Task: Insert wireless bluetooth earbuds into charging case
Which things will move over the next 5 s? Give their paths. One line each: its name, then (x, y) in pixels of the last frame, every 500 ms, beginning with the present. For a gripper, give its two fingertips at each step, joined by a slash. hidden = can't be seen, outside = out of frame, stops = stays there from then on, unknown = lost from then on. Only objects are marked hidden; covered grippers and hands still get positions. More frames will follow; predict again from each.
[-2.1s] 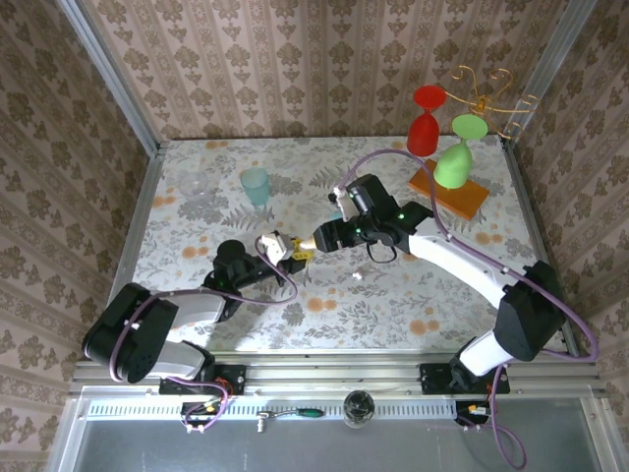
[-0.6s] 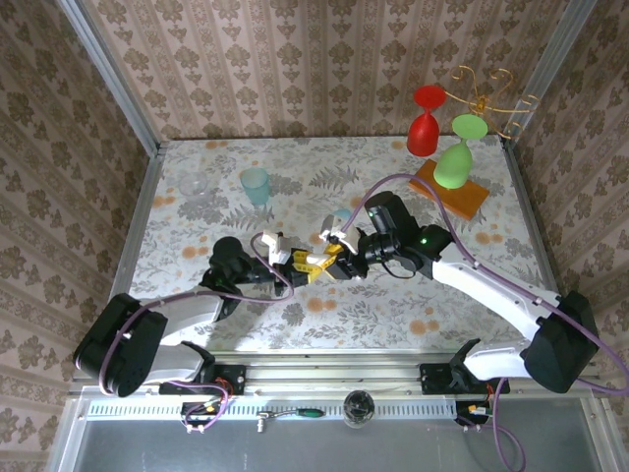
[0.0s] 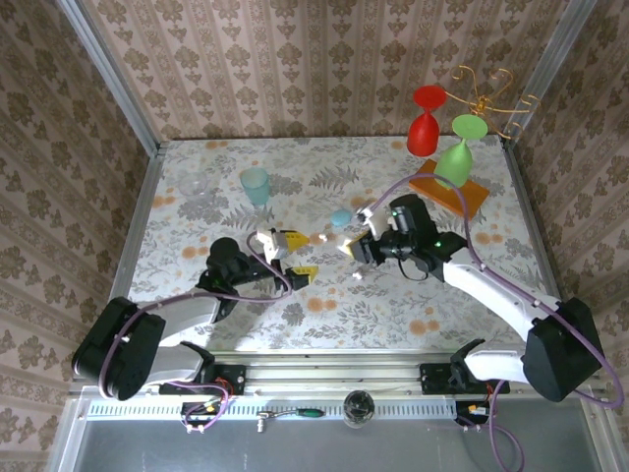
white rounded rectangular charging case: (346, 247) (412, 256) (421, 259) stops
white oval charging case: (394, 226) (394, 226) (394, 226) (394, 226) hidden hidden hidden (355, 253) hidden hidden hidden
robot's left gripper: (310, 240)/(319, 265) (296, 238)/(314, 267) (278, 228)/(303, 251) (243, 225)/(275, 233) (243, 232)/(275, 237) (246, 233)/(277, 238) (247, 233)/(278, 238) (247, 235)/(278, 240) (245, 233)/(276, 238) (284, 235)/(315, 244) (322, 236)/(353, 244)
robot's right gripper: (350, 244)/(354, 240) (415, 256)/(421, 259) (421, 246)/(439, 258) (389, 235)/(412, 238) (380, 223)/(405, 223) (386, 225)/(403, 224) (375, 233)/(386, 231) (351, 245)/(364, 241) (336, 253)/(354, 250) (358, 242)/(379, 243) (400, 242)/(421, 247)

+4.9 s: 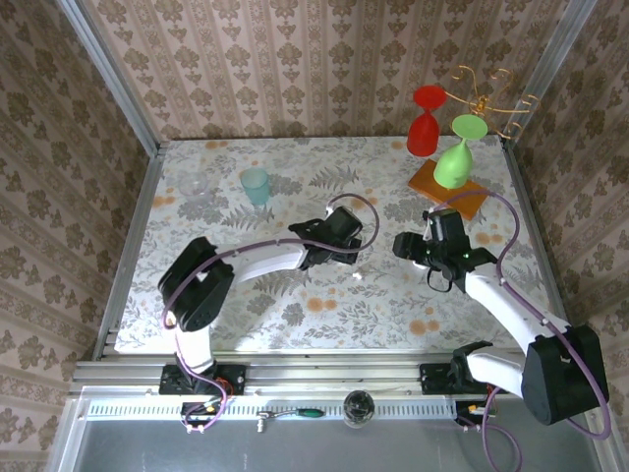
white oval charging case: hidden hidden hidden hidden (350, 256) (354, 256) (359, 255) (356, 231) (350, 234) stops
robot's left gripper: (320, 235)/(351, 244) (326, 244)/(352, 249) (336, 252)/(348, 254) (331, 244)/(341, 252) (349, 260)/(354, 272) (355, 260)/(359, 273) (336, 244)/(352, 274) (338, 232)/(350, 258) (347, 229)/(355, 253) stops
robot's right gripper: (399, 241)/(420, 245) (403, 245)/(423, 250) (402, 245)/(422, 250) (395, 243)/(414, 247) (371, 255)/(383, 259) (362, 260)/(367, 262) (366, 249)/(369, 252) (365, 227)/(365, 230) (359, 230)/(359, 234) stops

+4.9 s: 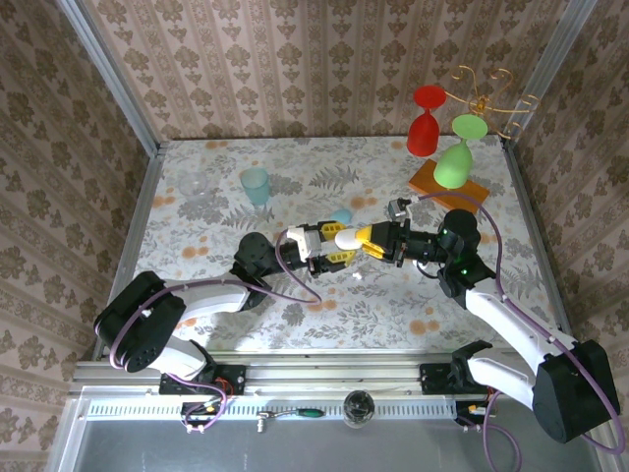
white oval charging case: (349, 239) (349, 239) (348, 239) (346, 242) (344, 246) (343, 250) (342, 252) (338, 249) (334, 246) (326, 240) (311, 230)
robot's left gripper: (351, 231)/(356, 250) (352, 232)/(356, 249) (351, 233)/(355, 248) (347, 248)/(349, 261) (347, 248)/(349, 261) (346, 249)/(348, 262) (348, 254)/(348, 267) (346, 252)/(346, 266) (343, 247)/(344, 260) (325, 239)/(328, 250) (311, 228)/(314, 239)
robot's right gripper: (358, 234)/(358, 238) (358, 234)/(358, 238) (363, 232)/(364, 242) (358, 261)/(373, 236) (352, 257)/(367, 232) (353, 244)/(368, 224) (347, 242)/(352, 233) (345, 244)/(353, 228) (351, 242)/(364, 220) (372, 244)/(388, 232) (365, 261)/(382, 264)

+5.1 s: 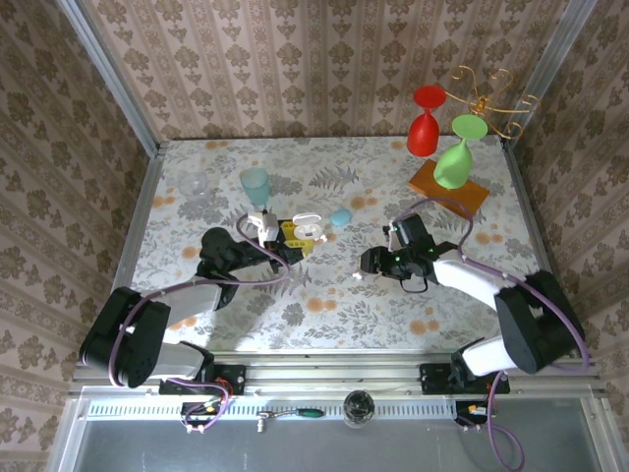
white oval charging case: (308, 228) (306, 227) (304, 227) (299, 224) (280, 216) (269, 209) stops
robot's left gripper: (310, 228)/(313, 239) (305, 225)/(308, 236) (305, 225)/(309, 236) (305, 226)/(308, 236) (281, 216)/(286, 225) (271, 211)/(277, 220) stops
robot's right gripper: (363, 263)/(378, 266) (350, 276)/(363, 280) (348, 270)/(359, 274) (347, 259)/(359, 262) (351, 259)/(366, 258) (352, 265)/(363, 261) (353, 265)/(360, 261) (349, 268)/(366, 260) (361, 274)/(377, 266) (357, 268)/(373, 261) (355, 264)/(364, 261)

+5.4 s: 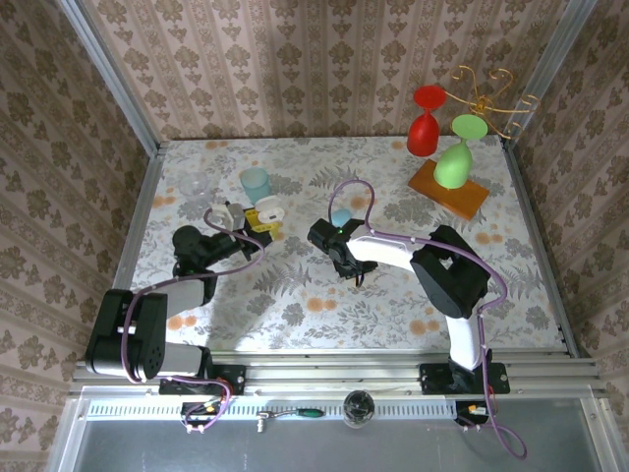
white oval charging case: (270, 210) (270, 210) (270, 210) (270, 210) (272, 211) (280, 213) (289, 215) (310, 218) (328, 220) stops
white earbud: hidden hidden hidden hidden hidden hidden hidden hidden (346, 234) (340, 230) (334, 226)
robot's left gripper: (272, 212)/(278, 221) (272, 212)/(278, 221) (272, 212)/(278, 221) (272, 211)/(278, 221) (273, 212)/(278, 221) (273, 212)/(278, 221) (280, 215)/(286, 224) (315, 217)/(320, 227) (334, 221)/(338, 232) (339, 221)/(343, 232) (339, 221)/(343, 232)
robot's right gripper: (356, 266)/(366, 262) (359, 269)/(369, 265) (361, 269)/(370, 266) (361, 269)/(371, 265) (361, 266)/(366, 264) (360, 266)/(366, 264) (360, 260)/(365, 259) (359, 237)/(365, 238) (342, 223)/(347, 225) (335, 218)/(339, 219) (331, 213)/(335, 215)

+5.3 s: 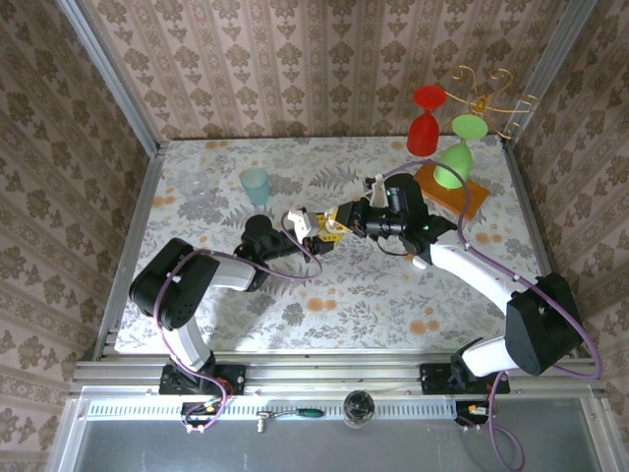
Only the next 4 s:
white oval charging case: (333, 221) (333, 221) (332, 220) (331, 218) (306, 206) (292, 209) (283, 210) stops
white earbud: (330, 223) (331, 223) (331, 222) (330, 221) (304, 210) (290, 213) (281, 215) stops
robot's left gripper: (339, 221)/(343, 232) (338, 220)/(343, 231) (338, 219)/(343, 229) (338, 218)/(343, 229) (306, 206)/(313, 216) (283, 210)/(291, 219) stops
robot's right gripper: (334, 213)/(336, 215) (334, 214)/(337, 216) (335, 215)/(338, 218) (334, 217)/(341, 222) (348, 220)/(358, 223) (326, 227)/(339, 229) (314, 225)/(327, 227) (312, 230)/(322, 231) (315, 234)/(322, 234)

